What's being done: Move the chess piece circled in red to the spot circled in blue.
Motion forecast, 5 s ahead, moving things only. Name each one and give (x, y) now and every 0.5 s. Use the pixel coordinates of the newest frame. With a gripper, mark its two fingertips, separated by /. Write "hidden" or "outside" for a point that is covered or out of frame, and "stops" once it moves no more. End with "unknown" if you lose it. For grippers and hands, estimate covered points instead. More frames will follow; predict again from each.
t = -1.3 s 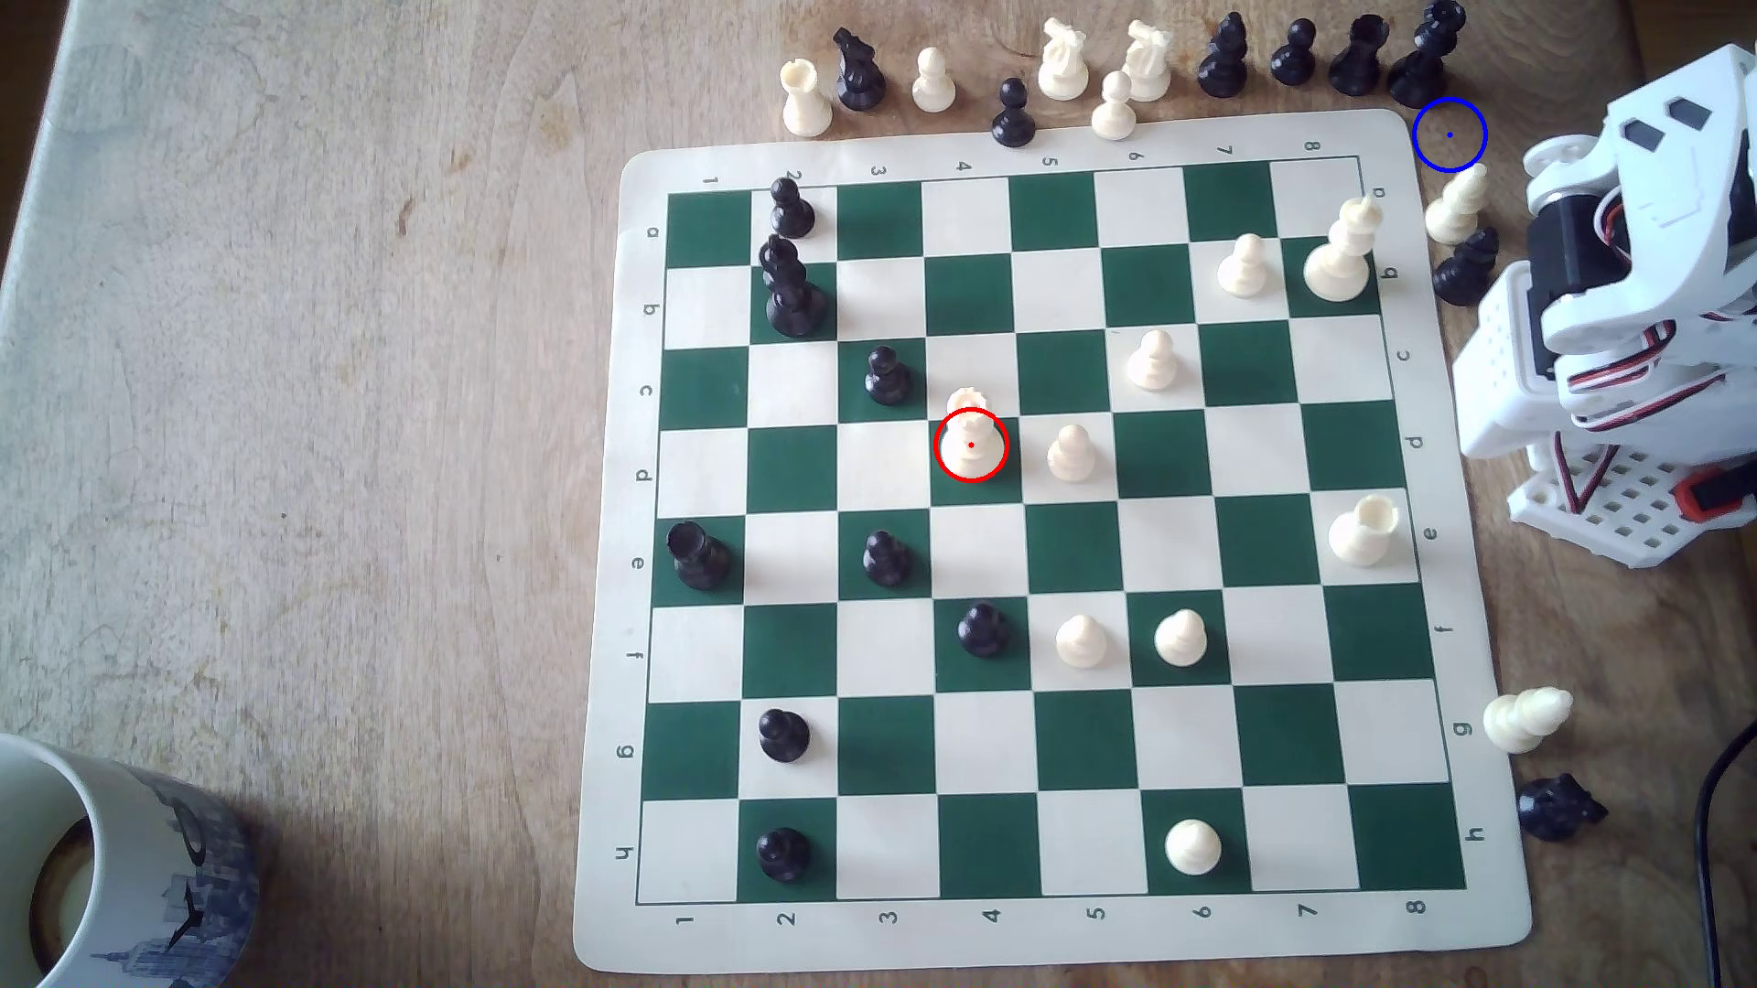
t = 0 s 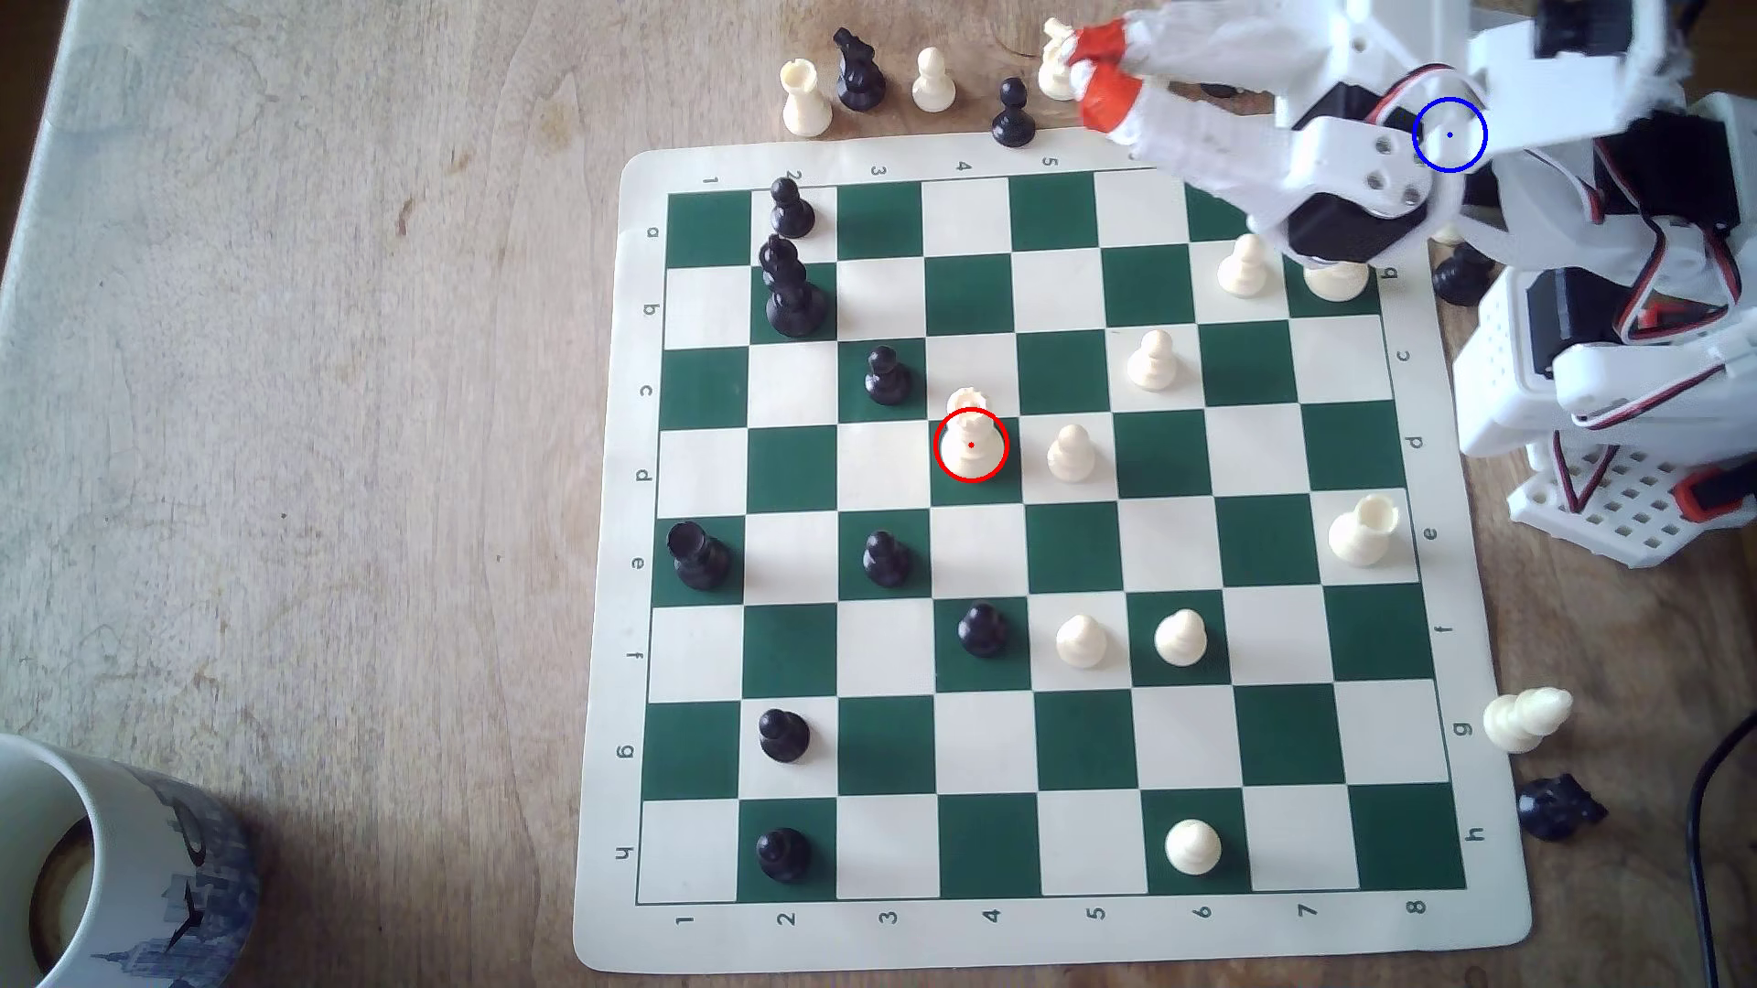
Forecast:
white chess queen: (969, 434) (969, 434) (969, 434) (969, 434) (969, 434) (969, 434) (969, 434) (990, 364) (1044, 191) (1190, 102) (1360, 33)
gripper: (1040, 127)/(1040, 127) (931, 248)/(931, 248) (964, 326)/(972, 274) (981, 396)/(987, 316) (968, 442)/(971, 371) (948, 460)/(949, 409) (960, 468)/(960, 442) (946, 451)/(946, 433) (998, 207)/(1004, 191) (1195, 48)/(1207, 35) outside

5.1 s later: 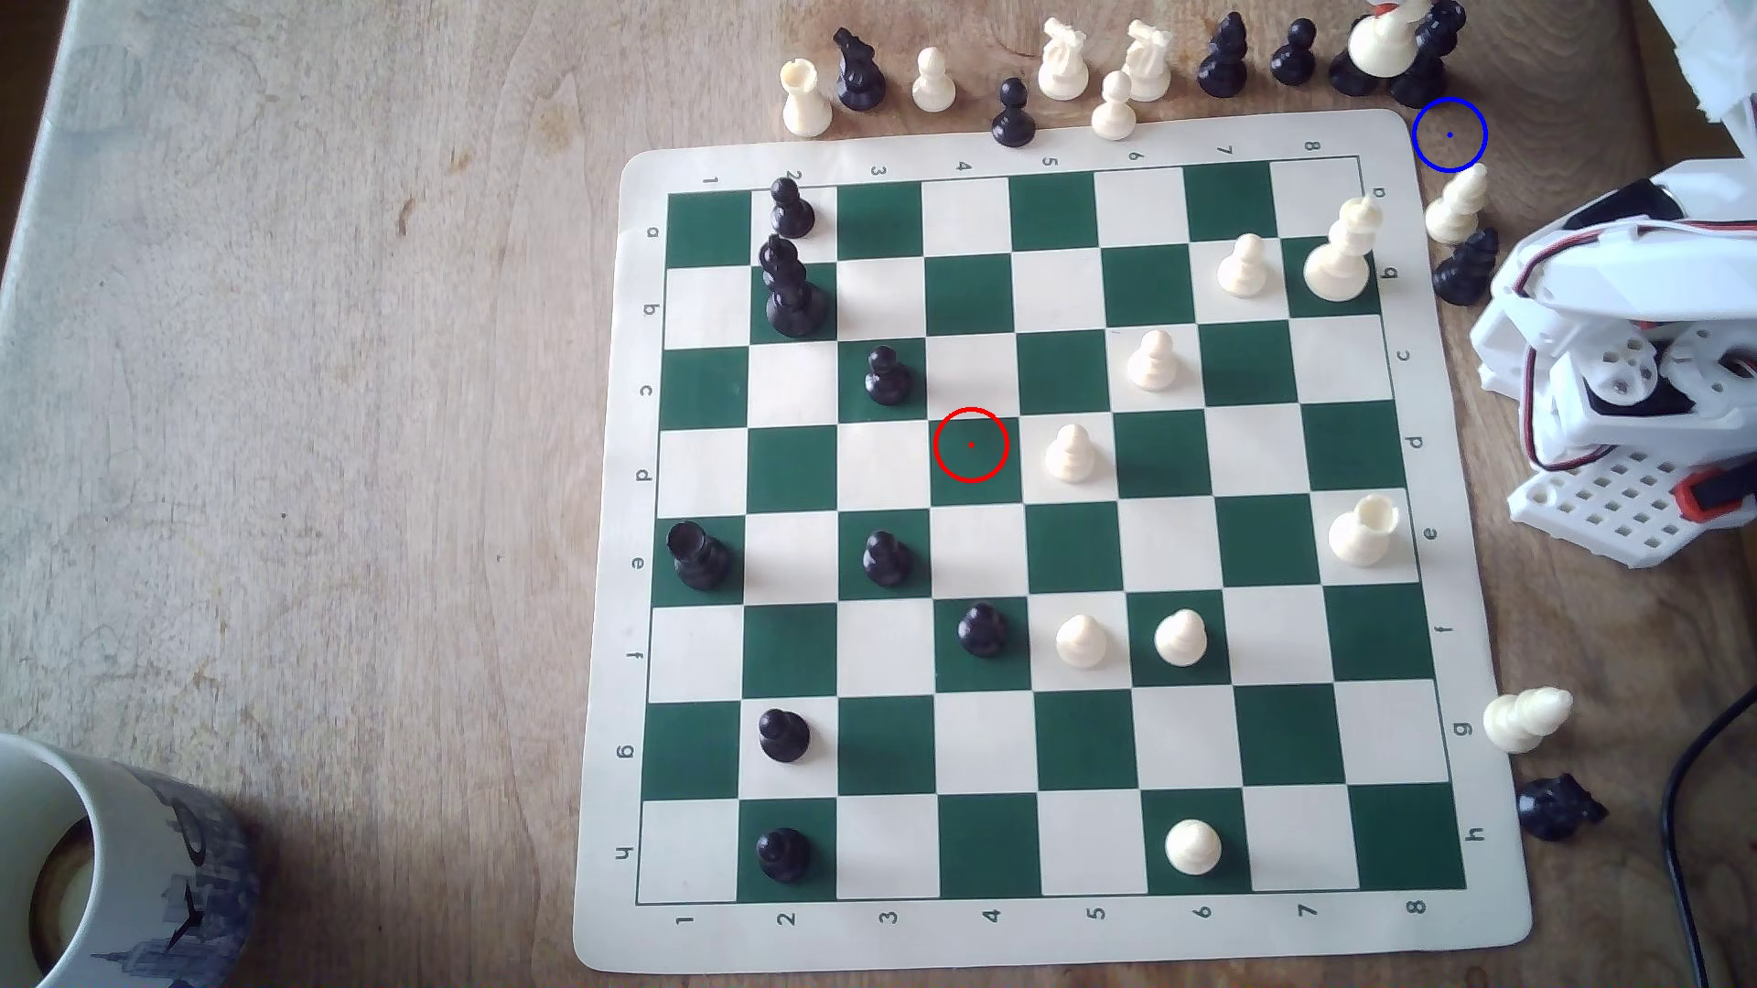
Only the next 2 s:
white chess queen: (1395, 19) (1431, 47) (1453, 70) (1454, 86) (1455, 103)
gripper: outside (1432, 11)/(1449, 7) (1425, 36)/(1442, 32) (1424, 62)/(1440, 58) (1421, 66)/(1437, 62)

